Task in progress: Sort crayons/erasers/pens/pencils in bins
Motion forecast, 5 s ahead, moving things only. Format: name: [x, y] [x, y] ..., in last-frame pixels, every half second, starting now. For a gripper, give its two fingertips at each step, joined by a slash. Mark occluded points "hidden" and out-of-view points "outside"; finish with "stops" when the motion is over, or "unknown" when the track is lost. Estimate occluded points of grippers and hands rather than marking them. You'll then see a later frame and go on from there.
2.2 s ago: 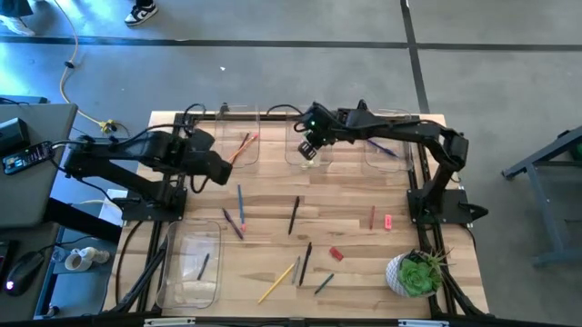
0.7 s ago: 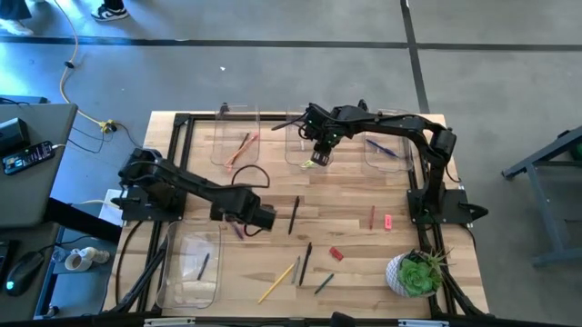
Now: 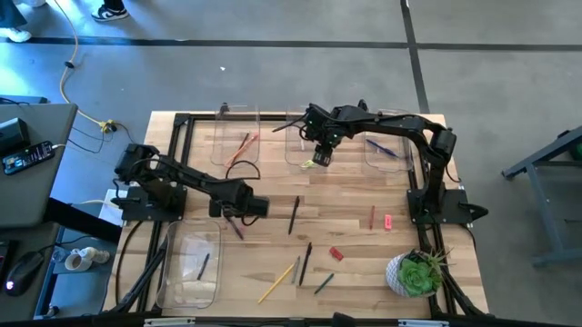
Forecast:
blue pencil: [241, 207] [241, 207] [244, 207] [257, 201] [250, 154] [242, 141] [237, 136] [237, 141] stops
robot's left gripper: [237, 211]/[245, 211] [239, 212]/[246, 212] [244, 210]/[245, 210] [257, 207]/[257, 207] [252, 160]/[252, 160] [239, 133]/[239, 133] [236, 139]/[236, 139] [235, 142]/[237, 143] [233, 140]/[237, 142] [241, 124]/[244, 127] [242, 129]/[244, 131]
robot's right gripper: [320, 151]/[322, 145] [323, 147]/[325, 140] [327, 138]/[329, 130] [327, 137]/[329, 130] [323, 137]/[325, 129] [315, 130]/[318, 124] [312, 128]/[317, 123] [304, 141]/[310, 138] [303, 164]/[309, 160] [323, 186]/[329, 181] [348, 197]/[353, 190]

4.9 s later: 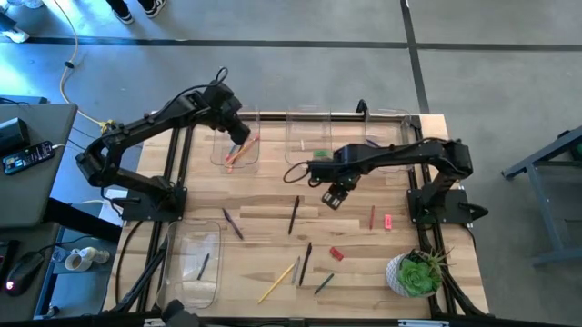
red crayon: [372, 217] [372, 217] [372, 217] [372, 217] [373, 217] [371, 217] [351, 219] [323, 218] [307, 212] [301, 206] [298, 202]
robot's left gripper: [241, 126]/[244, 129] [249, 141]/[251, 143] [254, 153]/[257, 155] [258, 166]/[260, 168] [260, 181]/[262, 183] [260, 193]/[262, 195] [259, 200]/[263, 206] [277, 201]/[280, 210] [288, 192]/[291, 202] [295, 194]/[295, 205] [298, 188]/[298, 199]
robot's right gripper: [341, 193]/[346, 186] [355, 207]/[361, 203] [365, 216]/[373, 215] [368, 218]/[376, 217] [372, 218]/[378, 217] [375, 217]/[375, 217] [350, 221]/[350, 221] [320, 221]/[320, 221] [308, 214]/[308, 214] [300, 207]/[300, 207] [297, 201]/[297, 201]

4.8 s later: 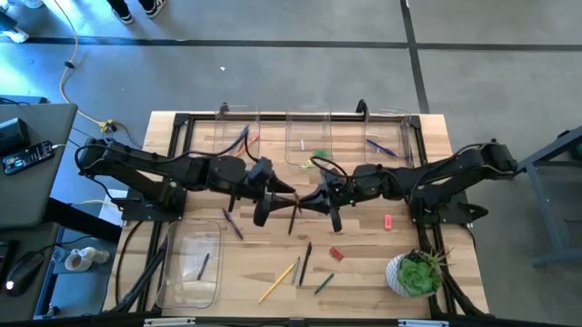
red crayon: [298, 203] [297, 200] [296, 197] [275, 206] [246, 224] hidden hidden hidden hidden [196, 268] [196, 268]
robot's left gripper: [296, 192]/[296, 203] [297, 182]/[299, 188] [298, 185]/[298, 186] [280, 200]/[280, 201] [248, 215]/[248, 215] [212, 232]/[213, 232] [194, 249]/[194, 249] [192, 256]/[194, 257] [190, 256]/[197, 259] [209, 243]/[214, 247] [223, 198]/[227, 202]
robot's right gripper: [298, 205]/[298, 205] [296, 197]/[296, 197] [296, 199]/[296, 196] [298, 205]/[298, 195] [299, 201]/[300, 191] [301, 189]/[304, 180] [303, 186]/[306, 178] [303, 188]/[307, 180] [309, 183]/[314, 175] [305, 178]/[311, 172] [298, 186]/[306, 182]

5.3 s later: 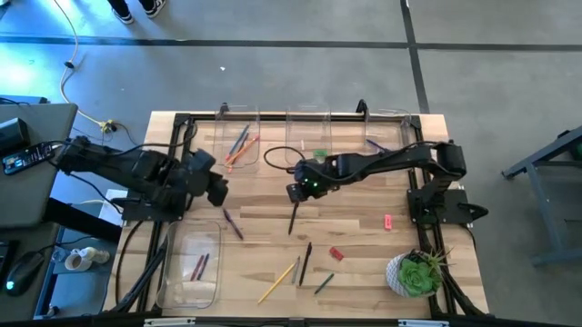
black pen: [294, 215] [294, 215] [294, 215] [294, 215] [294, 216] [295, 216] [295, 216] [297, 218] [302, 219] [311, 221] [319, 223]
robot's left gripper: [223, 177]/[228, 182] [221, 162]/[225, 167] [219, 155]/[223, 160] [217, 149]/[221, 155] stops
robot's right gripper: [297, 197]/[306, 194] [293, 201]/[303, 201] [293, 194]/[302, 195] [290, 202]/[299, 204] [299, 203]/[306, 204] [300, 203]/[304, 203] [293, 200]/[300, 201] [299, 203]/[304, 204] [301, 205]/[303, 205] [318, 209]/[320, 208] [322, 209]/[325, 208]

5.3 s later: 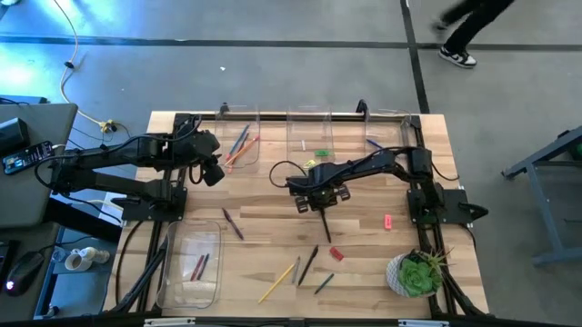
black pen: [325, 223] [327, 222] [329, 210] [344, 183] [368, 150] [386, 126] [384, 132] [382, 139] [379, 145] [377, 151] [376, 153]
robot's left gripper: [217, 148]/[221, 155] [217, 148]/[221, 155] [217, 149]/[221, 155] [217, 149]/[221, 155] [217, 152]/[222, 156] [219, 154]/[225, 157] [222, 156]/[228, 158] [226, 165]/[233, 167] [236, 176]/[242, 178] [256, 187]/[262, 188] [266, 181]/[270, 185]
robot's right gripper: [321, 207]/[326, 206] [322, 207]/[324, 207] [321, 195]/[321, 195] [333, 165]/[333, 165] [359, 123]/[360, 122] [380, 108]/[381, 108] [382, 119]/[382, 118] [373, 128]/[374, 128] [373, 139]/[375, 138] [370, 136]/[376, 132] [362, 131]/[368, 128]

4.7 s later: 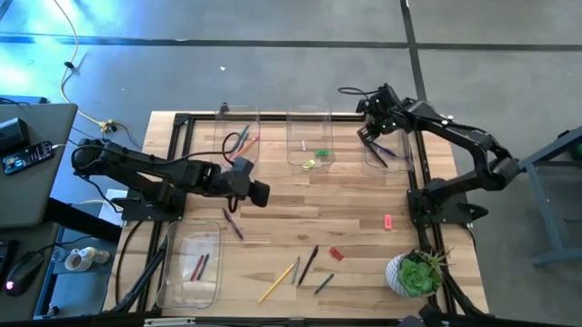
robot's left gripper: [263, 187]/[268, 189] [263, 179]/[268, 183] [251, 185]/[254, 191] [256, 211]/[259, 218] [258, 238]/[263, 244] [264, 261]/[269, 266] [270, 268]/[275, 273] [276, 280]/[281, 285] [272, 280]/[277, 285] [272, 275]/[273, 276] [273, 270]/[274, 271]
robot's right gripper: [367, 131]/[373, 127] [356, 136]/[363, 134] [349, 145]/[356, 142] [348, 149]/[354, 146] [348, 151]/[354, 148] stops

